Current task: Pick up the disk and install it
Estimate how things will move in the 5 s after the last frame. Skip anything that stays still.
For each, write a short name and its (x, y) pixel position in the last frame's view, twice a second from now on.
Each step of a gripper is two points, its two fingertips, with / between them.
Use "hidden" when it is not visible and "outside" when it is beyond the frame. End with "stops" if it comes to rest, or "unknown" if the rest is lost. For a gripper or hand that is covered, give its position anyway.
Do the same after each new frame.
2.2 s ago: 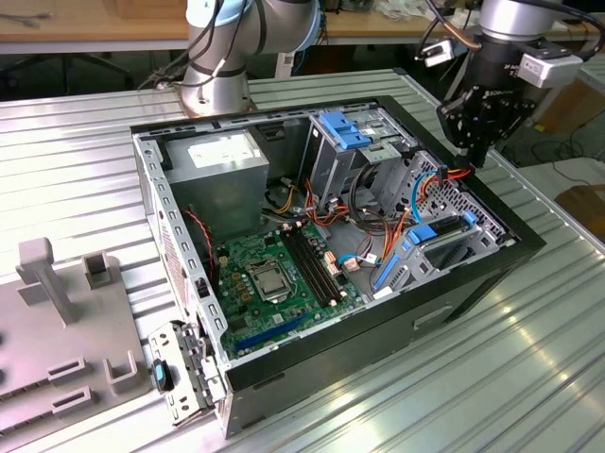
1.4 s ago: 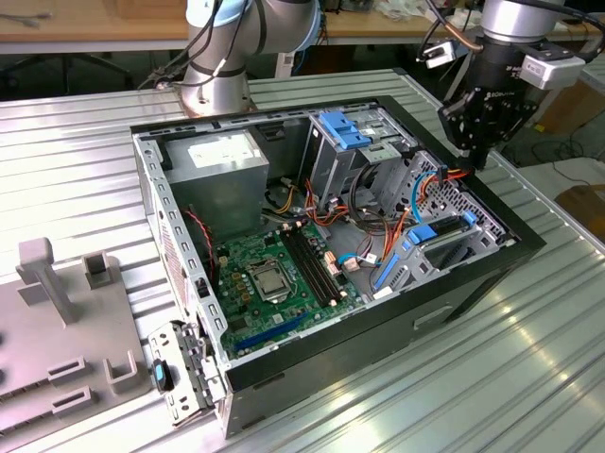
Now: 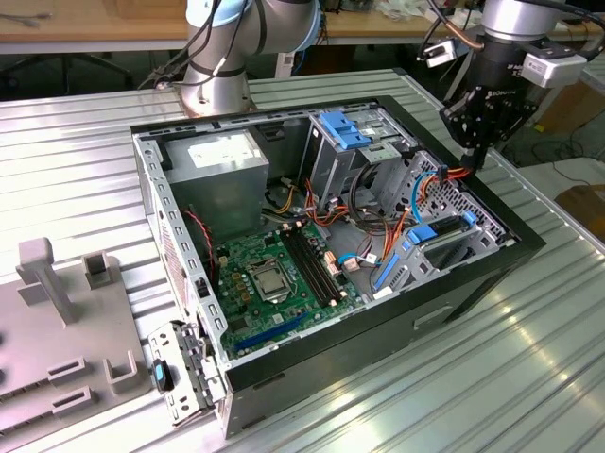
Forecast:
black SATA power cable connector: (471, 172) (471, 172) (469, 174) (469, 175) (468, 176) (466, 178) (465, 180) stops
gripper: (469, 165)/(473, 165) (468, 166)/(472, 165) (465, 169)/(469, 169) (465, 170)/(469, 170) (464, 171)/(469, 171) (463, 172)/(468, 172) (462, 173)/(467, 174) stops

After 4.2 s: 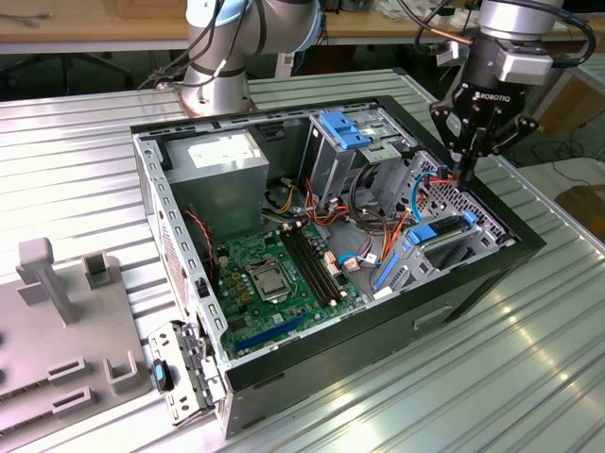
gripper: (459, 176)/(464, 176) (459, 176)/(464, 177) (461, 175)/(466, 176) (465, 179)/(470, 180) (469, 184)/(475, 185) (468, 184)/(473, 186) (469, 184)/(474, 185) (468, 185)/(473, 186) (465, 185)/(471, 187) stops

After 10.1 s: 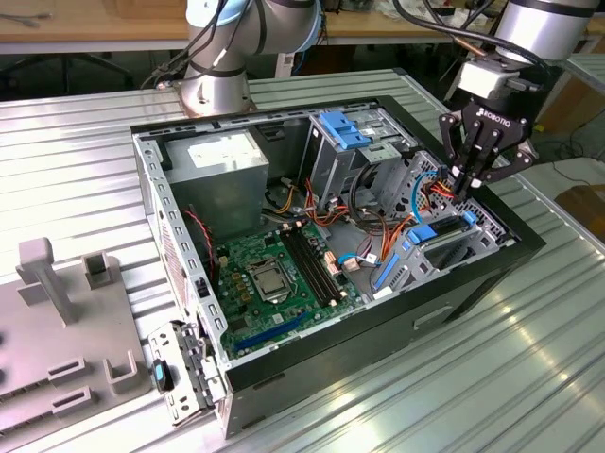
black SATA power cable connector: (457, 196) (455, 197) (455, 199) (455, 201) (455, 203) (456, 206) (457, 209) (456, 210) stops
gripper: (460, 194)/(464, 197) (458, 195)/(462, 198) (457, 195)/(461, 198) (458, 200)/(462, 203) (461, 200)/(465, 203) (464, 204)/(468, 207) (460, 206)/(464, 209) (459, 208)/(463, 211) stops

